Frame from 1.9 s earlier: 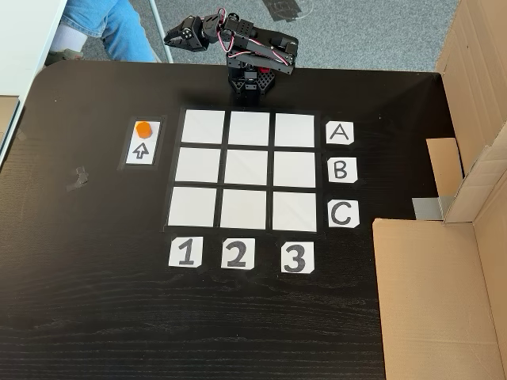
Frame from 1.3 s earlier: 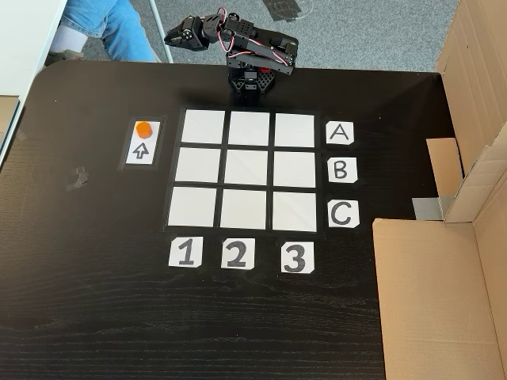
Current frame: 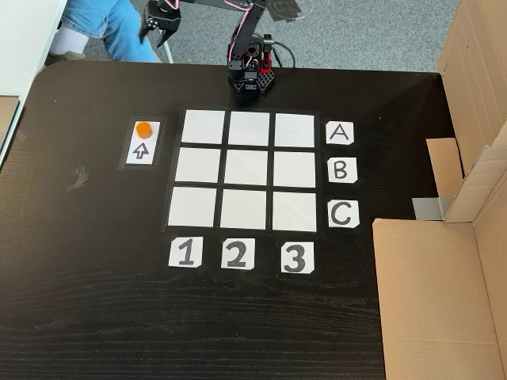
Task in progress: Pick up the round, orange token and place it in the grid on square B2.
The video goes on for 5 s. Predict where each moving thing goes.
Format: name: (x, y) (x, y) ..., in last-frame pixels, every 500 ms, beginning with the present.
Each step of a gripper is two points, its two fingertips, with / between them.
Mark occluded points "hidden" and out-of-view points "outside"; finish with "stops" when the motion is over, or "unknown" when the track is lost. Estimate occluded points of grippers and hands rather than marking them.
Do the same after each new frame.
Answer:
round orange token: (143, 130) (143, 130) (143, 130) (143, 130) (143, 130) (143, 130) (143, 130) (140, 133) (136, 131) (148, 123) (182, 119)
gripper: (157, 46)/(146, 44) (145, 53)/(100, 53) (142, 64)/(99, 79) (140, 83)/(107, 111) (143, 103)/(117, 136) (147, 114)/(125, 149) (143, 119)/(118, 154) (144, 128)/(122, 158) (141, 134)/(136, 141) (129, 111)/(123, 116) (144, 84)/(140, 86)

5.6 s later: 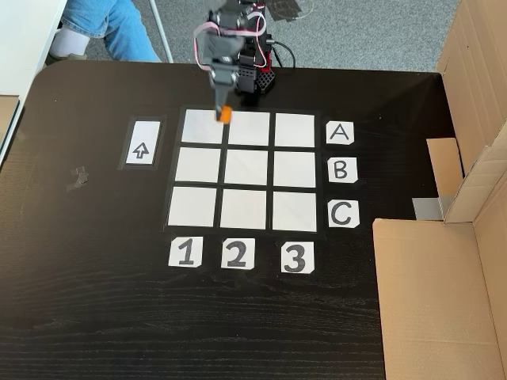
round orange token: (223, 114) (237, 136) (244, 152) (245, 161) stops
gripper: (219, 118)/(218, 122) (234, 138)/(234, 145) (243, 152)/(243, 160) (243, 159)/(242, 168) (244, 158)/(243, 176) (240, 151)/(237, 174) (189, 114)/(175, 102) (150, 42)/(150, 42) (164, 39)/(164, 39) stops

